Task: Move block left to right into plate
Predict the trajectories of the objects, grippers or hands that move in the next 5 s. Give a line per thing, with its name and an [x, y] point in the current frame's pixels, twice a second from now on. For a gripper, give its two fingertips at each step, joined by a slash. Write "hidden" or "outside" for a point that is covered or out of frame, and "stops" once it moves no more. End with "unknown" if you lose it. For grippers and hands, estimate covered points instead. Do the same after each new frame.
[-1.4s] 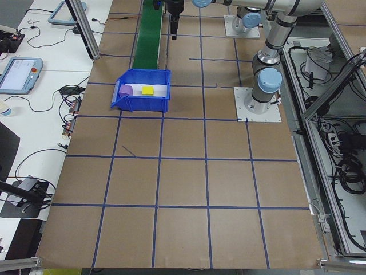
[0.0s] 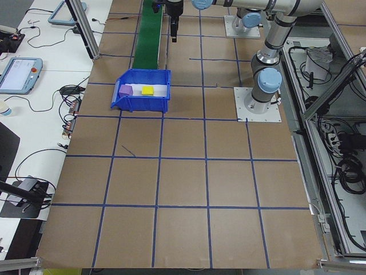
purple block: [126, 91] [126, 91] [126, 91] [126, 91] [126, 91] [126, 91] [126, 91] [126, 91] [126, 88] [128, 81] [129, 75]
robot's left gripper: [174, 41]/[176, 30] [175, 41]/[177, 30] [176, 40]/[177, 29] [174, 45]/[175, 33] [166, 48]/[167, 36] [141, 62]/[143, 50] [126, 85]/[128, 73] [121, 94]/[124, 82] [123, 96]/[125, 86] [125, 94]/[126, 91] [127, 78]/[128, 75]

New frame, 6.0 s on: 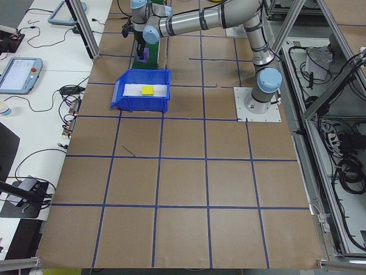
yellow block: [148, 92] [148, 92] [148, 92] [148, 92] [148, 92] [148, 92] [148, 92] [147, 92] [146, 89] [144, 86] [143, 75]
robot's left gripper: [142, 57]/[142, 55] [144, 60]/[146, 51] [142, 56]/[144, 46] [143, 61]/[144, 50] [144, 80]/[144, 68] [144, 89]/[144, 78] [144, 92]/[145, 83] [145, 96]/[146, 87] [147, 98]/[148, 91] [146, 96]/[147, 90] [143, 78]/[144, 72]

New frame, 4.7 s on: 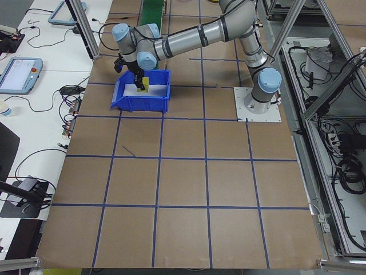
yellow block: [143, 85] [143, 67] [144, 49] [145, 51] [145, 52] [146, 54] [147, 50] [147, 47] [147, 44] [148, 41] [148, 37]
robot's left gripper: [143, 90]/[144, 84] [142, 66]/[144, 60] [142, 53]/[145, 48] [143, 58]/[147, 52] [143, 61]/[149, 53] [147, 45]/[152, 36] [161, 36]/[164, 24] [175, 39]/[177, 27] [176, 40]/[178, 29] [174, 40]/[176, 29] [171, 40]/[173, 30]
robot's right gripper: outside [152, 0]/outside [151, 4]/outside [149, 7]/[151, 1] [147, 12]/[149, 6] [147, 17]/[149, 11] [149, 16]/[150, 14] [152, 6]/[152, 4] outside outside outside

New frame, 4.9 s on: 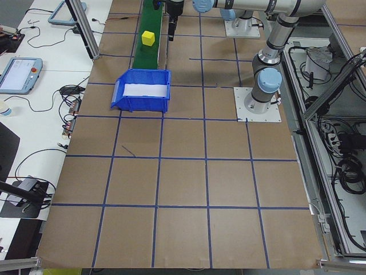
yellow block: [148, 38] [149, 35] [149, 32] [150, 29] [150, 26] [150, 23] [151, 20] [154, 11] [155, 6] hidden hidden
robot's left gripper: [171, 40]/[173, 30] [172, 40]/[174, 30] [178, 42]/[180, 31] [179, 42]/[181, 30] [180, 42]/[182, 30] [180, 42]/[182, 30] [180, 42]/[182, 30] [180, 42]/[182, 31] [179, 42]/[181, 30] stops
robot's right gripper: outside outside outside outside [140, 3]/[146, 0] [140, 12]/[147, 10] [145, 24]/[149, 22] [150, 18]/[151, 17] outside outside outside

